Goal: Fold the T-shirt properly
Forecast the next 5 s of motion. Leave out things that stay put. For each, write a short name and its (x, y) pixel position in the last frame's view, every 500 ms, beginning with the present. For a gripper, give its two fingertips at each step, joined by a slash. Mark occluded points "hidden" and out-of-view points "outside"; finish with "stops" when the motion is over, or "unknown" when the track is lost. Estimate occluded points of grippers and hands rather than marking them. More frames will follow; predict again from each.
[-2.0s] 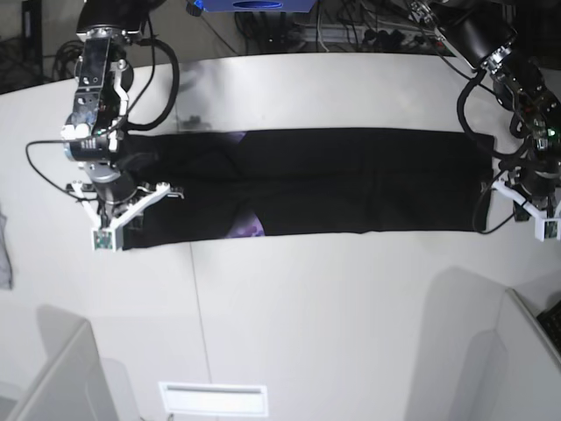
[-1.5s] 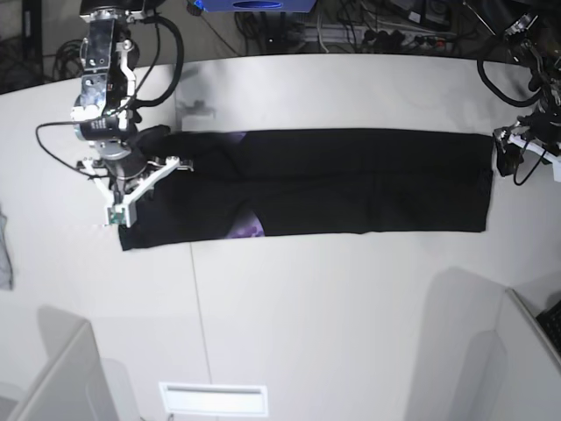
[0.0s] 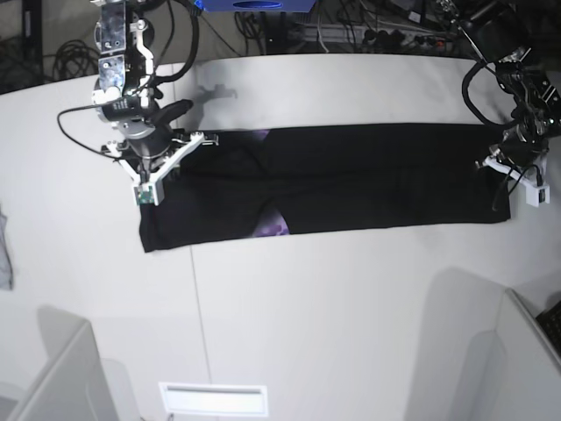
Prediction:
black T-shirt with orange and purple print: (323, 182) (316, 184) (292, 184) (278, 184) (270, 184) (266, 184) stops
robot's left gripper: (491, 191)/(489, 191) (477, 197)/(474, 196) (401, 198)/(398, 196) (353, 198)/(350, 196) (312, 198)/(309, 197) (306, 190)/(303, 188) (299, 201)/(296, 199) (298, 198)/(295, 196) (255, 187)/(233, 168) (312, 178)/(312, 178) (449, 164)/(449, 164)
robot's right gripper: (176, 184)/(175, 184) (161, 188)/(161, 188) (146, 189)/(146, 189) (131, 188)/(131, 188) (129, 199)/(129, 199) (129, 200)/(129, 200) (129, 199)/(129, 199) (129, 200)/(129, 200) (126, 199)/(126, 199) (142, 220)/(128, 215) (133, 218)/(111, 206)

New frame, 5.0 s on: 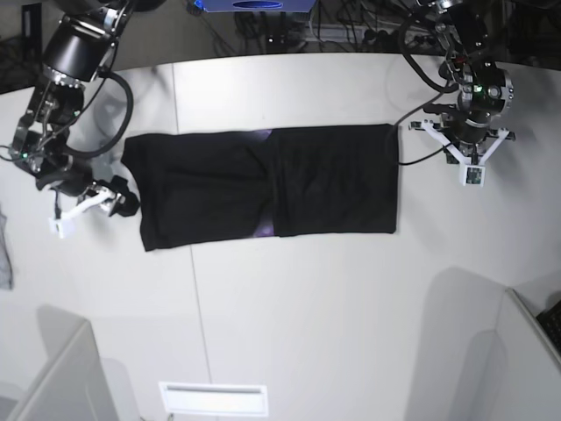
black T-shirt with orange and purple print: (265, 184) (265, 184) (265, 184) (263, 184) (261, 185) (278, 187) (293, 190) (305, 188) (314, 184) stops
robot's left gripper: (449, 164)/(449, 164) (442, 175)/(442, 175) (421, 186)/(420, 186) (390, 197)/(390, 197) (364, 196)/(364, 196) (371, 193)/(370, 193) (374, 191)/(374, 191) (374, 191)/(374, 191) (378, 185)/(378, 185) (393, 175)/(393, 175) (455, 133)/(455, 133)
robot's right gripper: (133, 218)/(111, 206) (158, 204)/(137, 197) (183, 200)/(161, 196) (171, 197)/(168, 197) (172, 216)/(169, 215) (219, 217)/(215, 217) (257, 224)/(253, 224) (294, 219)/(290, 219) (326, 201)/(322, 201) (333, 199)/(329, 200) (339, 199)/(331, 199)

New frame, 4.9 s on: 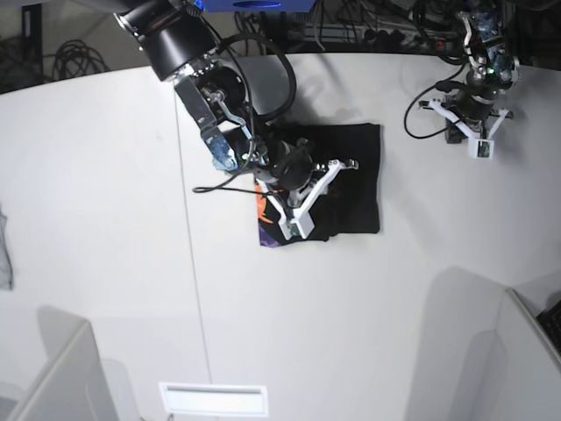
black T-shirt with orange and purple print: (317, 183) (318, 183) (320, 180) (322, 178) (322, 178) (322, 178) (320, 178) (313, 177) (303, 166) (305, 159) (306, 161)
robot's left gripper: (450, 139)/(450, 139) (462, 127)/(462, 127) (462, 127)/(461, 127) (452, 130)/(452, 130) (413, 155)/(413, 155) (416, 181)/(383, 178) (374, 190)/(345, 191) (347, 192)/(341, 192) (327, 188)/(321, 185) (321, 193)/(316, 188) (316, 191)/(315, 184)
robot's right gripper: (337, 198)/(333, 198) (363, 200)/(336, 202) (393, 187)/(366, 193) (400, 208)/(371, 216) (225, 223)/(225, 223) (186, 211)/(186, 211) (179, 207)/(179, 207) (174, 202)/(174, 202) (134, 177)/(134, 177) (127, 146)/(127, 146) (122, 131)/(122, 131)

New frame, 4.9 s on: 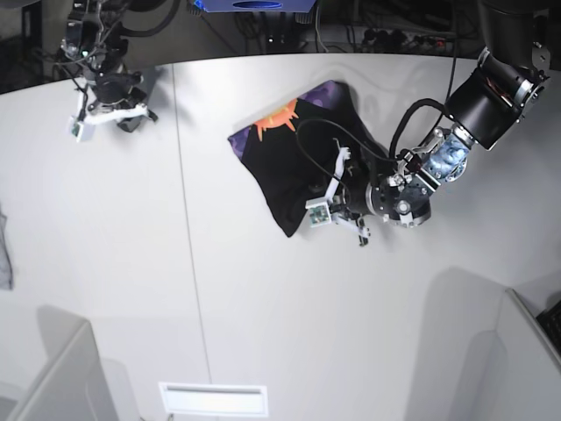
black T-shirt with orange and purple print: (308, 158) (299, 172) (291, 177) stops
robot's left gripper: (316, 189)/(315, 181) (297, 205)/(296, 197) (279, 207)/(280, 199) (278, 206)/(279, 199) (276, 208)/(277, 200) (266, 229)/(272, 196) (258, 294)/(252, 256) (401, 274)/(401, 274) (470, 188)/(470, 188) (488, 126)/(488, 126) (474, 35)/(474, 35)
robot's right gripper: (126, 133)/(126, 133) (122, 131)/(122, 131) (122, 130)/(122, 130) (122, 131)/(122, 131) (129, 128)/(129, 128) (131, 129)/(131, 129) (121, 145)/(121, 145) (121, 147)/(121, 147) (143, 121)/(143, 121) (140, 85)/(140, 85) outside

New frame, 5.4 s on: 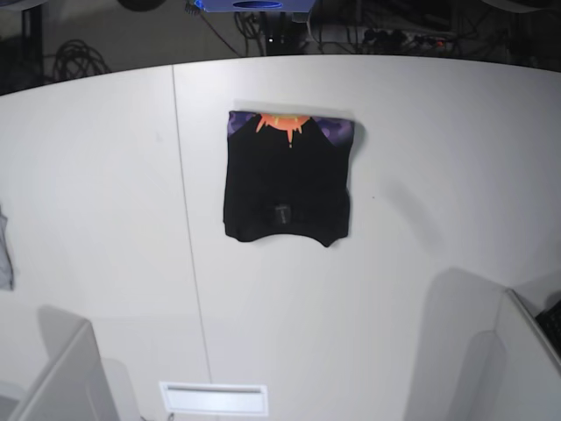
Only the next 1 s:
robot's left gripper: outside outside (349, 10)/(349, 10)
robot's right gripper: outside outside (199, 17)/(199, 17)

